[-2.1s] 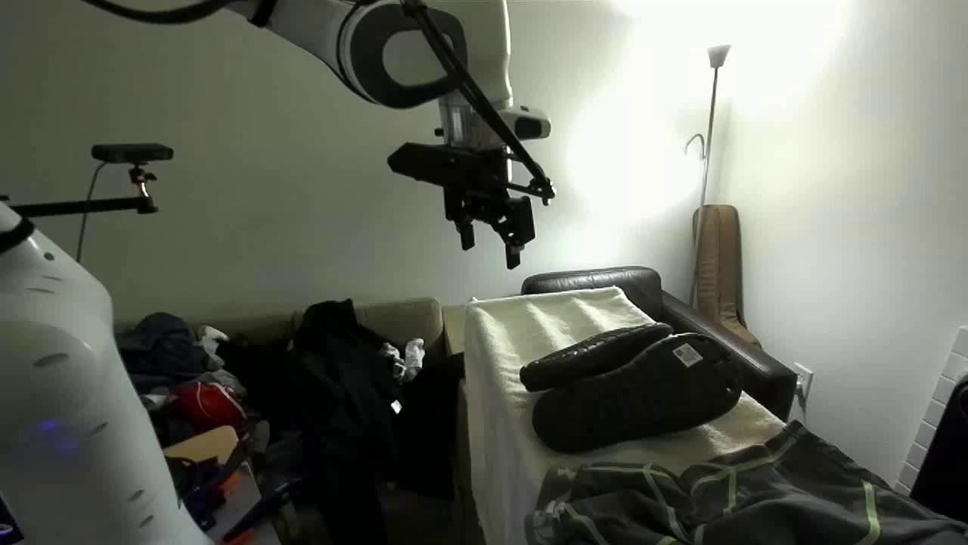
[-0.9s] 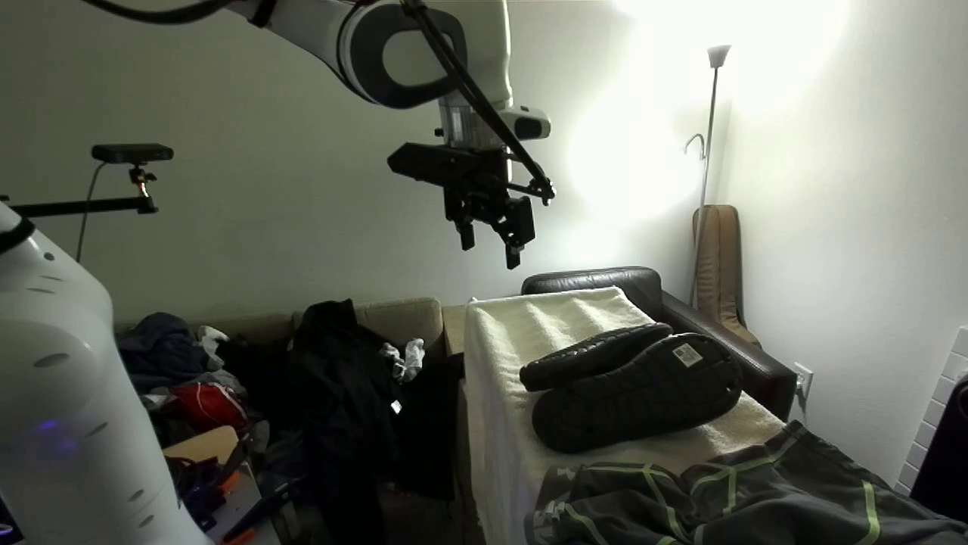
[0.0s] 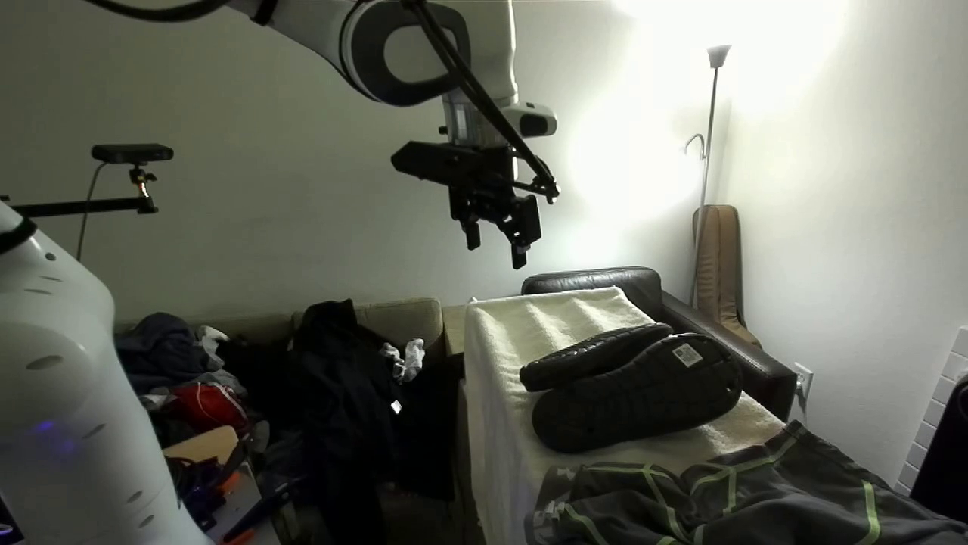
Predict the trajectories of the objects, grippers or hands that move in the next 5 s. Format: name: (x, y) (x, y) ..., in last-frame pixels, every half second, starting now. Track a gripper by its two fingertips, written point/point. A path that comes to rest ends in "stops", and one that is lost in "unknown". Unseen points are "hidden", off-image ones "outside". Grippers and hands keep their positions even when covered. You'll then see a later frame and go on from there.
gripper: (517, 266)/(476, 249) (558, 272)/(514, 255) (615, 312)/(561, 294) (613, 342)/(560, 321) (607, 356)/(558, 331) (656, 347)/(605, 321) (697, 373)/(645, 346) (705, 394)/(650, 369) (690, 367)/(638, 347) (679, 365)/(629, 346) (676, 377)/(626, 357)

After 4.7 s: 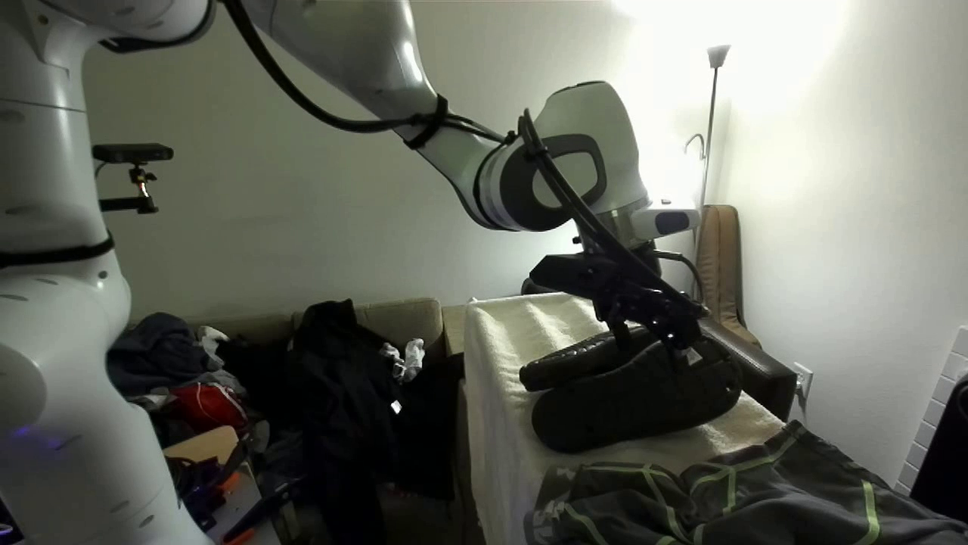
black slide sandal: (597, 360) (597, 360) (596, 359) (596, 359) (582, 350) (574, 342) (567, 334) (559, 328) (554, 323) (550, 323) (546, 324)
black slide sandal: (638, 395) (641, 395) (643, 395) (646, 395) (634, 391) (624, 386) (615, 382) stops
gripper: (678, 369)/(627, 350) (679, 382)/(628, 362) (703, 376)/(645, 363) (680, 372)/(626, 359) (652, 367)/(605, 348) (633, 360)/(591, 334) (615, 353)/(577, 325) (594, 346)/(560, 317) (573, 336)/(541, 305) (549, 336)/(519, 302) (562, 344)/(526, 313)

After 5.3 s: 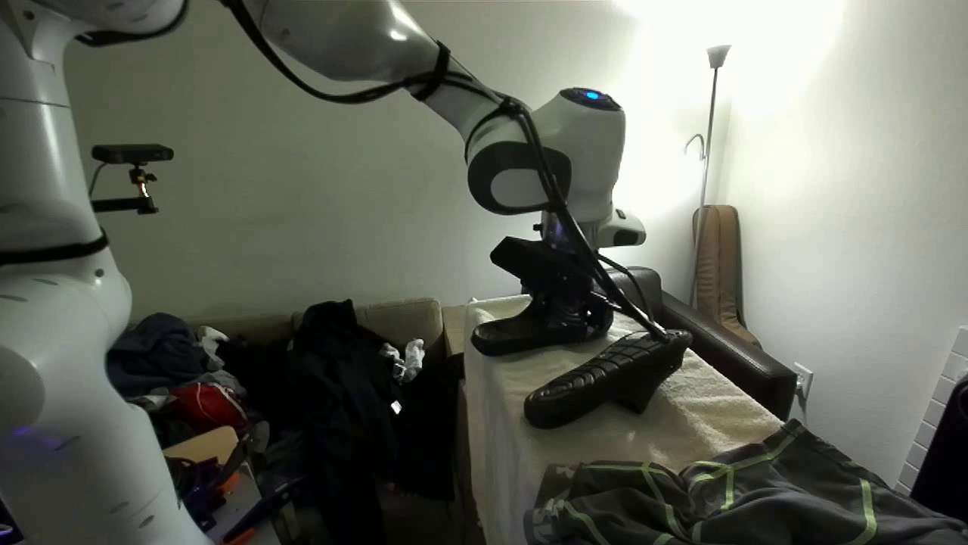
black slide sandal: (610, 378) (610, 378) (610, 378) (610, 378) (610, 378) (610, 378) (610, 378) (610, 378) (600, 369) (588, 355) (580, 343)
gripper: (582, 337)/(539, 311) (608, 316)/(557, 295) (666, 308)/(604, 290) (699, 327)/(631, 308) (721, 359)/(649, 338) (716, 390)/(646, 367) (697, 399)/(632, 377) (697, 420)/(631, 399) (677, 415)/(618, 391) (640, 401)/(591, 370) (595, 398)/(557, 360)

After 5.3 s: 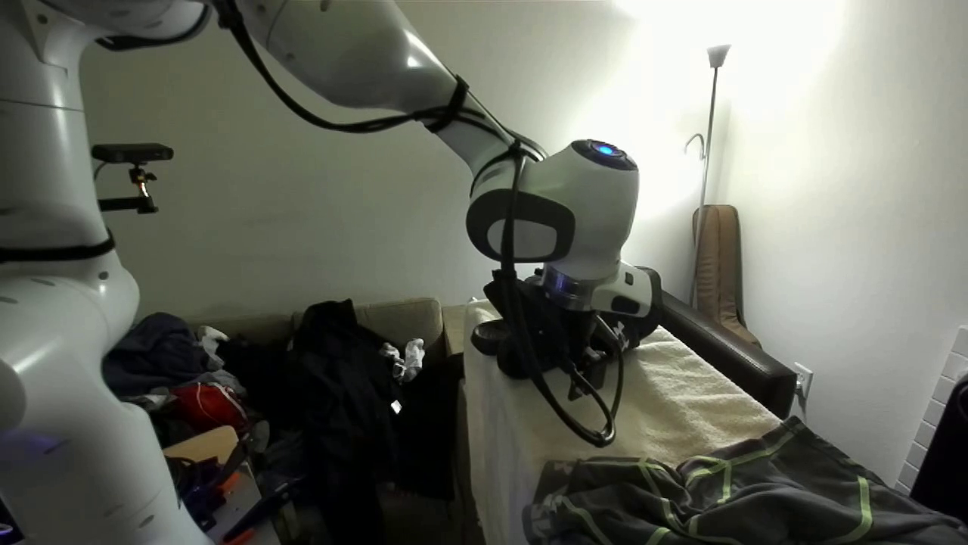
black slide sandal: (576, 336) (566, 329) (555, 336) stops
gripper: (572, 396)/(539, 356) (528, 384)/(503, 341) (505, 373)/(477, 330) (506, 354)/(474, 314) (506, 355)/(473, 315) (518, 354)/(486, 313) (547, 348)/(511, 310) (563, 349)/(523, 315) (576, 346)/(532, 316) (577, 351)/(530, 324) (580, 352)/(526, 334)

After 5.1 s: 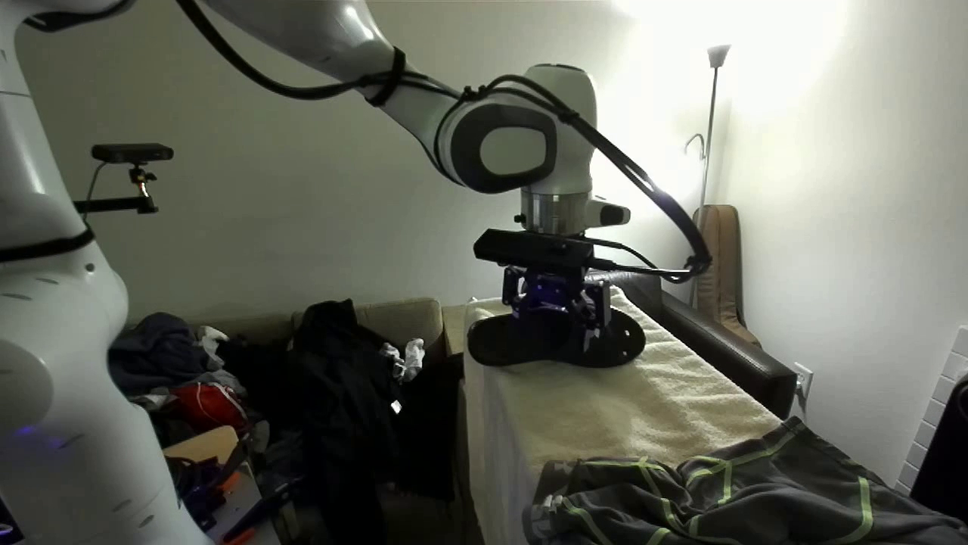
black slide sandal: (555, 336) (555, 336) (555, 336) (555, 336) (559, 337) (565, 349) (576, 363) (581, 360) (563, 329) (546, 296) (530, 265)
gripper: (580, 350)/(526, 334) (585, 330)/(529, 323) (596, 324)/(540, 323) (604, 339)/(549, 339) (621, 337)/(567, 343) (627, 344)/(588, 350) (629, 358)/(616, 359) (628, 357)/(623, 358) (603, 338)/(598, 337) (595, 293)/(590, 291) (577, 269)/(573, 267)

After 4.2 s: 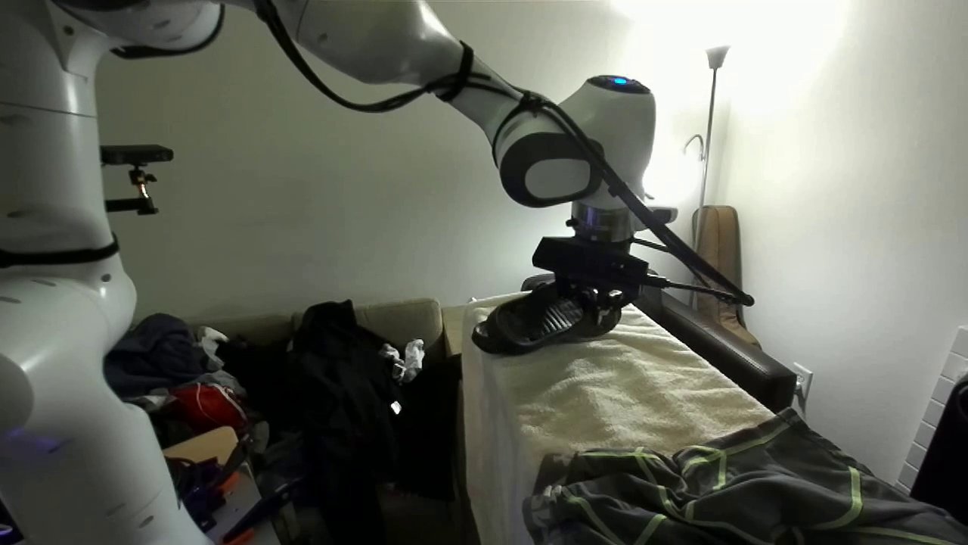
black slide sandal: (555, 315) (539, 284) (523, 253) (492, 252) (467, 255) (444, 258) (420, 258) (407, 266) (400, 275) (398, 278) (396, 281)
gripper: (595, 322)/(590, 321) (593, 278)/(588, 276) (561, 269)/(557, 267) (525, 272)/(521, 269) (498, 276)/(495, 273) (477, 276)/(474, 274) (447, 277)/(444, 275) (440, 284)/(437, 282) (427, 294)/(424, 292) stops

